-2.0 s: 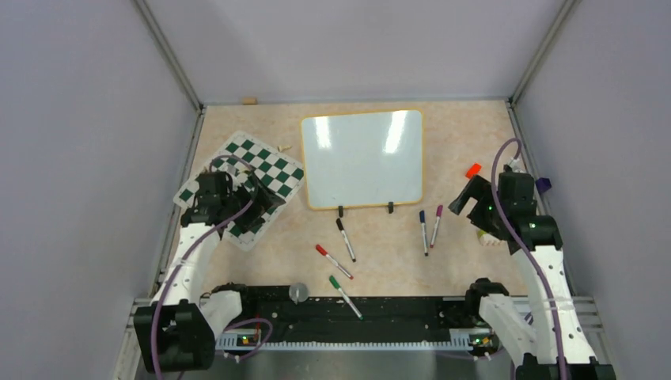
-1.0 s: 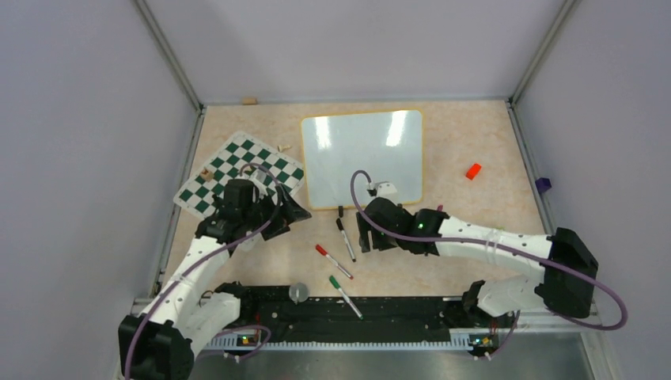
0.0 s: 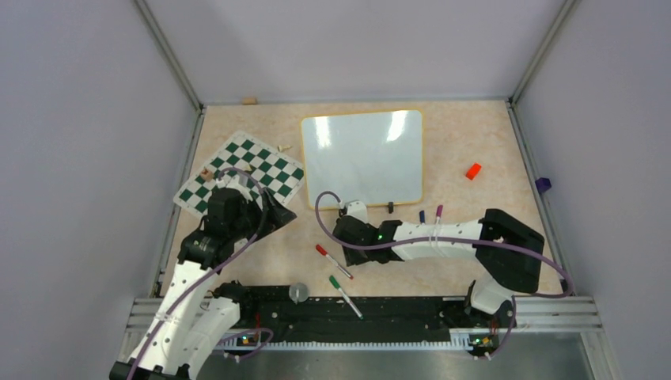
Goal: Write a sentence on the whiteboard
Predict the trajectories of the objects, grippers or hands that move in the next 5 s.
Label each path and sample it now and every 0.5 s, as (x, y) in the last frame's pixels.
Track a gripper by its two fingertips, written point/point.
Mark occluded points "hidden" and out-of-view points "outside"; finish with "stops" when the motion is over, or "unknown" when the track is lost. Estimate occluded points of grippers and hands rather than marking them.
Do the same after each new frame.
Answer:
blue marker: (424, 233) (424, 233) (424, 233) (424, 233) (424, 233) (409, 229) (393, 223) (370, 213) (356, 206) stops
blue marker cap: (421, 216) (421, 216) hidden hidden hidden hidden hidden (363, 194) (347, 188) stops
robot's left gripper: (273, 227)/(294, 215) (276, 229)/(296, 215) (281, 228)/(299, 214) (288, 230)/(306, 217) (287, 228)/(306, 216) (285, 221)/(304, 209) (297, 216)/(313, 203) (324, 200)/(335, 184) (341, 190)/(347, 180) (348, 185)/(350, 183) (348, 185)/(351, 180)
robot's right gripper: (347, 257)/(357, 254) (350, 259)/(356, 256) (367, 238)/(379, 236) (414, 246)/(423, 246) (421, 243)/(431, 244) (423, 245)/(423, 245) (407, 241)/(407, 241) (374, 227)/(374, 227) (358, 217)/(358, 217) stops

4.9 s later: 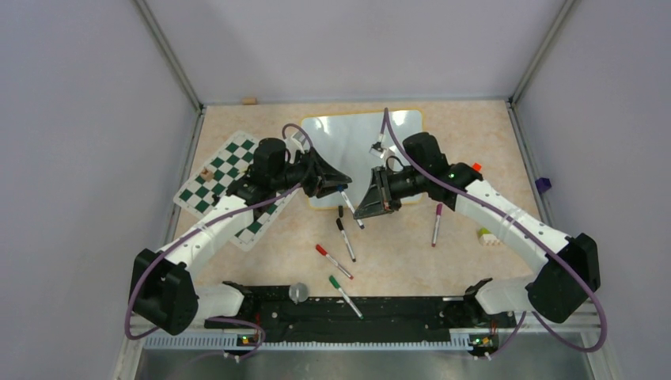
blue marker: (352, 206) (352, 205) (353, 189) (351, 142) (351, 141) (367, 160) (383, 178) (393, 181) (403, 185) (404, 190) (407, 199)
blue marker cap: (342, 188) (342, 187) (339, 172) (329, 130) (326, 131) (305, 143) (285, 155) (283, 197) (280, 238) (282, 244) (283, 244)
robot's left gripper: (348, 185)/(351, 180) (348, 181)/(349, 179) (344, 162)/(345, 159) (331, 118)/(331, 115) (329, 118)/(328, 116) (322, 126)/(321, 123) (285, 147)/(285, 145) (279, 224)/(281, 222) (273, 245)/(289, 233) (268, 229)/(292, 215) (262, 210)/(287, 203)
robot's right gripper: (355, 217)/(355, 217) (356, 217)/(356, 217) (348, 192)/(358, 195) (352, 133)/(355, 138) (341, 137)/(343, 140) (341, 145)/(341, 146) (380, 175)/(381, 176) (393, 185)/(394, 186) (399, 182)/(401, 182) (398, 184)/(399, 185) (401, 197)/(402, 197)

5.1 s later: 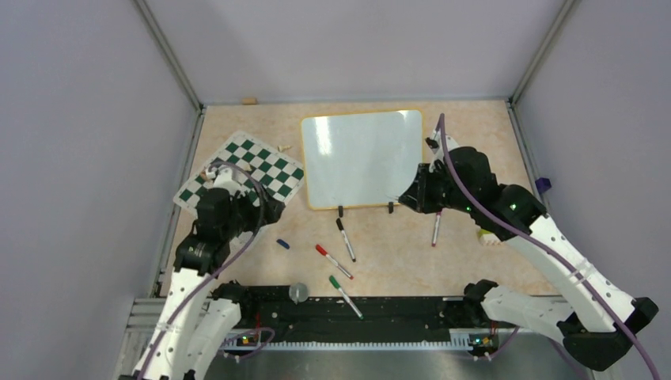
blue marker: (408, 200) (402, 194) (395, 179) (396, 170) (399, 168) (399, 164) (399, 160) (395, 151) (390, 139) (386, 134) (383, 129)
robot's left gripper: (257, 212)/(283, 204) (280, 196)/(299, 193) (296, 192)/(312, 195) (288, 182)/(304, 184) (284, 183)/(296, 178) (288, 173)/(297, 168) (291, 166)/(297, 162) (291, 164)/(297, 164) (294, 162)/(297, 164) (295, 153)/(298, 156) (304, 154)/(306, 157)
robot's right gripper: (402, 198)/(404, 198) (393, 187)/(395, 187) (386, 174)/(388, 173) (390, 168)/(392, 167) (392, 163)/(393, 163) (393, 160)/(395, 160) (393, 156)/(395, 156) (389, 149)/(391, 149) (381, 136)/(383, 136) (379, 134)/(381, 134) (373, 126)/(375, 126)

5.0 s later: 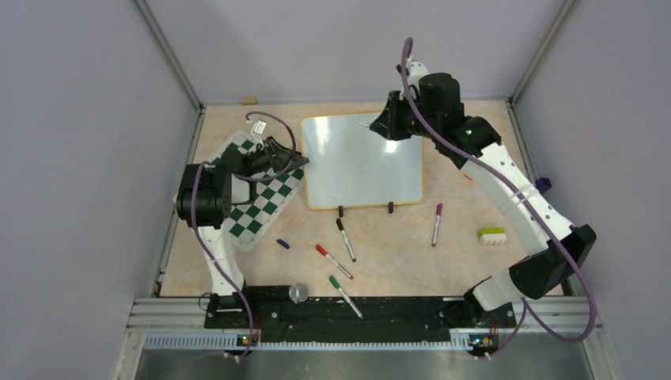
blue marker: (383, 129) (390, 139) (400, 147) (405, 153) (405, 154) (402, 151) (398, 146) (391, 143) (382, 139) (373, 136) (366, 134)
robot's left gripper: (306, 155)/(308, 159) (315, 162)/(315, 162) (325, 161)/(325, 161) (325, 162)/(325, 162) (319, 162)/(319, 162) (317, 177)/(318, 178) (307, 171)/(308, 174) (308, 170)/(309, 172) (307, 163)/(311, 173) (312, 160)/(314, 167) (318, 160)/(318, 168)
robot's right gripper: (373, 126)/(375, 126) (381, 135)/(383, 134) (393, 142)/(394, 142) (399, 151)/(400, 150) (399, 151)/(400, 151) (395, 149)/(397, 148) (389, 142)/(391, 142) (387, 142)/(388, 141) (377, 133)/(379, 133) (364, 133)/(366, 132) (358, 131)/(360, 131)

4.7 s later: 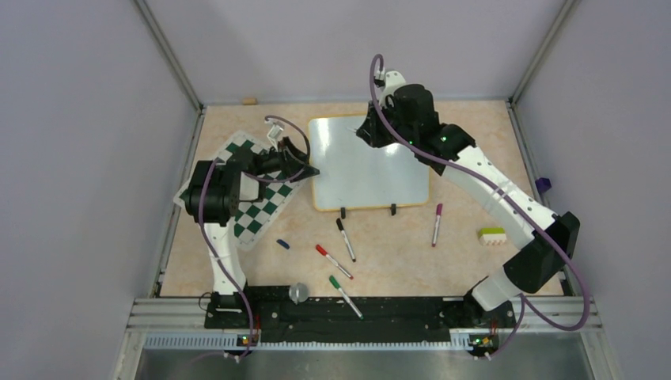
blue marker: (367, 134) (366, 133) (357, 133) (348, 131) (344, 130) (340, 128) (337, 129) (336, 128) (334, 129) (333, 129) hidden
robot's right gripper: (358, 132)/(360, 131) (358, 131)/(359, 130) (346, 130)/(348, 130) (339, 129)/(341, 129) (334, 126)/(335, 125) (328, 130)/(330, 129) (325, 129)/(327, 129) stops

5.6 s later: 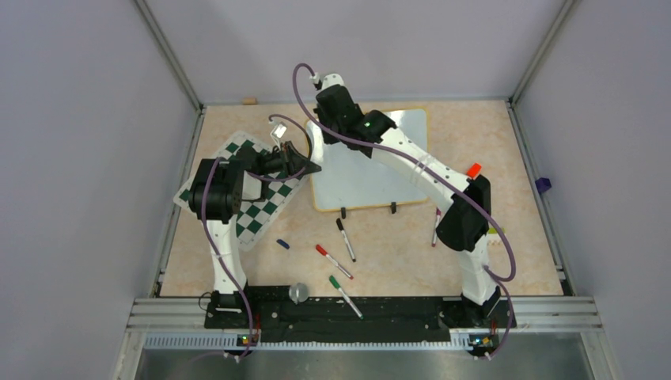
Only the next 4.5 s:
robot's right gripper: (327, 131)/(329, 130) (328, 131)/(329, 130) (325, 127)/(327, 127) (324, 128)/(326, 128) (324, 132)/(326, 131) (325, 132)/(327, 132) (326, 133)/(327, 132) (326, 133)/(328, 133) (326, 140)/(328, 139) (328, 146)/(329, 146)

